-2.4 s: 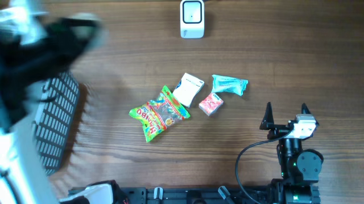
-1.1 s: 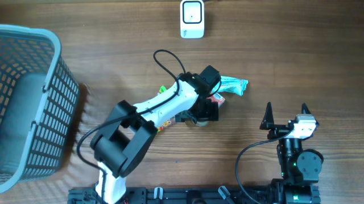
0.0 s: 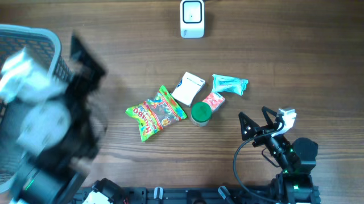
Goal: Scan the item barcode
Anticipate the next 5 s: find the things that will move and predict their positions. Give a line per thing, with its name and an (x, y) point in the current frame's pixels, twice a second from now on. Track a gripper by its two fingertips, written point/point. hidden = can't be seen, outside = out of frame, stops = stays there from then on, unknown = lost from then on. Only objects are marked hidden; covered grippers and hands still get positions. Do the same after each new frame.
white jar with green lid: (201, 114) (201, 114) (201, 114) (201, 114) (201, 114) (201, 114) (201, 114) (197, 111) (193, 105) stops
left gripper: (75, 34)/(26, 48) (46, 32)/(4, 41) (49, 189)/(1, 195) outside (83, 164)/(18, 163) (100, 154)/(41, 154) (117, 144)/(64, 146) (124, 140)/(73, 142) stops
right gripper: (240, 113)/(263, 107) (238, 116)/(260, 113) (249, 117)/(276, 112) (250, 116)/(272, 119) (262, 92)/(274, 85) (229, 100)/(251, 98) (196, 108)/(229, 111) (184, 112)/(211, 113) (185, 109)/(207, 104) (184, 103)/(215, 103) (182, 94)/(212, 106)

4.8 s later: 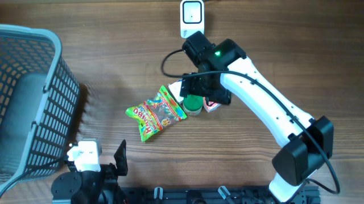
white jar with green lid: (193, 105) (193, 105) (195, 108) (202, 110) (204, 110) (202, 112) (199, 114) (196, 115) (191, 111) (186, 108) (193, 110)
right gripper: (183, 95)/(219, 101) (182, 93)/(202, 113) (184, 104)/(206, 112) (190, 107)/(216, 100) (188, 94)/(219, 111) (187, 98)/(217, 114) (186, 107)/(213, 114) (185, 114)/(208, 112) (178, 110)/(201, 108) (172, 107)/(193, 103) (177, 110)/(199, 105)

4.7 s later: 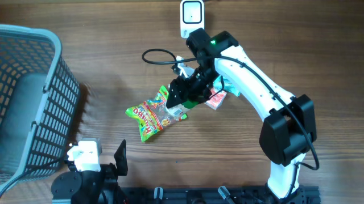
white jar with green lid: (184, 106) (198, 113) hidden hidden hidden hidden hidden hidden (362, 93) (359, 97) (357, 101)
right gripper: (169, 105)/(191, 101) (182, 113)/(205, 108) (201, 76)/(208, 62) (187, 45)/(193, 31) (181, 20)/(192, 9) (185, 22)/(196, 12) outside outside outside outside (230, 86)/(235, 76)

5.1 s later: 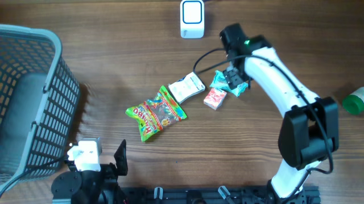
teal packet: (229, 83) (229, 83) hidden hidden hidden (179, 81) (167, 81) (163, 78) (184, 72) (199, 64) (192, 46)
small pink pack: (215, 99) (215, 99) (215, 99) (214, 99) (213, 99) (197, 110) stops
right gripper: (230, 86)/(235, 76) (223, 89)/(233, 79) (221, 91)/(232, 83) (222, 93)/(231, 86) (222, 94)/(230, 90) (184, 84)/(187, 80) (170, 83)/(172, 79) (167, 80)/(170, 77) (187, 78)/(190, 73) (201, 72)/(204, 66) (193, 55)/(197, 50)

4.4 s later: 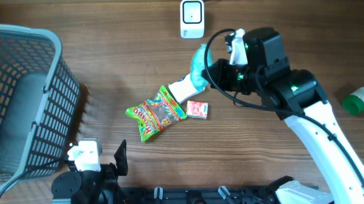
teal packet: (201, 67) (194, 49) (186, 32) (179, 14) (179, 14) (180, 14) hidden (341, 63) hidden (336, 65) (336, 65)
right gripper: (203, 75)/(206, 70) (195, 58)/(198, 53) (187, 41)/(191, 37) (179, 24)/(183, 21) (179, 22)/(184, 19) (181, 19)/(186, 17) (242, 16)/(247, 15) (326, 59)/(333, 59) (271, 49)/(286, 36) (198, 84)/(222, 89) (180, 115)/(205, 112)

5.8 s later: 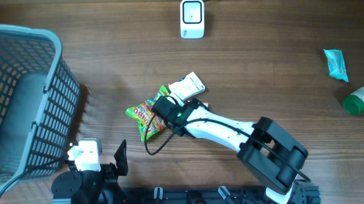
small pink pack: (197, 110) (201, 110) (192, 130) (186, 122) (184, 125) (192, 127) (196, 117) (188, 57) (183, 11) (188, 7) hidden
right gripper: (186, 122)/(200, 107) (192, 120)/(202, 104) (185, 128)/(197, 123) (183, 118)/(190, 114) (184, 121)/(187, 116) (191, 123)/(193, 117) (196, 114)/(197, 108) (189, 58)/(190, 52) (186, 15)/(185, 8) (191, 11)/(190, 5) (224, 2)/(229, 0)

